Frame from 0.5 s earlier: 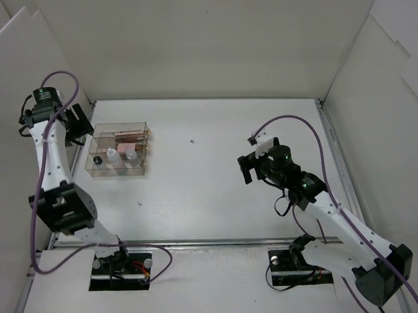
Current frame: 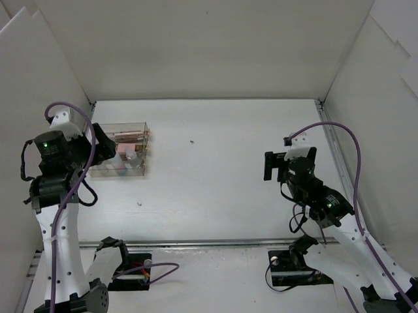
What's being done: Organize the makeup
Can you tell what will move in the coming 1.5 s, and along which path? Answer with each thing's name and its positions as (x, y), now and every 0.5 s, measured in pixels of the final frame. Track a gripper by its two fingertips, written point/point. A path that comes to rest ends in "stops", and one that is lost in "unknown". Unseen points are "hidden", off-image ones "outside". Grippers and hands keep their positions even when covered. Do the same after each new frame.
robot's left gripper: (88, 151)/(113, 142) (78, 173)/(106, 163) (75, 186)/(103, 174) (70, 196)/(98, 182)
robot's right gripper: (266, 162)/(292, 159) (275, 166)/(301, 166) (280, 168)/(306, 169) (281, 168)/(307, 169)

